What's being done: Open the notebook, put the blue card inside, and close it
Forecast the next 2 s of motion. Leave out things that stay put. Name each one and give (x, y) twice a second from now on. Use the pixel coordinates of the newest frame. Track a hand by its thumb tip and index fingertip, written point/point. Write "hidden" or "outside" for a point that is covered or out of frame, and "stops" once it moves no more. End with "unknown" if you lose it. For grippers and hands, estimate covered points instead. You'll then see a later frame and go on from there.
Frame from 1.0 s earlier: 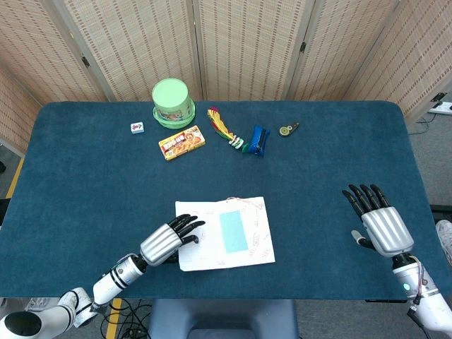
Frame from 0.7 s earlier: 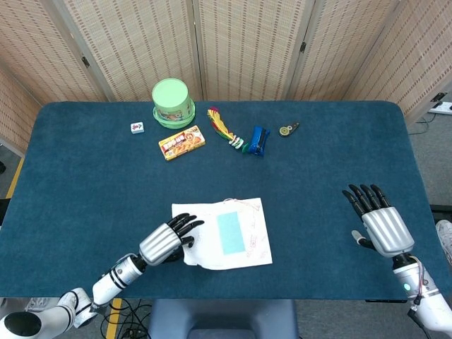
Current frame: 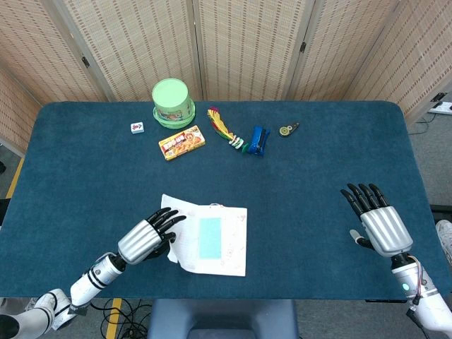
white notebook with yellow spine: (206, 238) (210, 242) (215, 242) stops
left robot hand: (172, 242)/(186, 217) (188, 249)/(203, 227) (194, 254)/(216, 236) (178, 241)/(194, 212) (117, 231)/(118, 195)
right robot hand: (351, 231)/(341, 191) (354, 232)/(345, 191) (358, 232)/(350, 191) (360, 233)/(353, 193) (367, 239)/(361, 200)

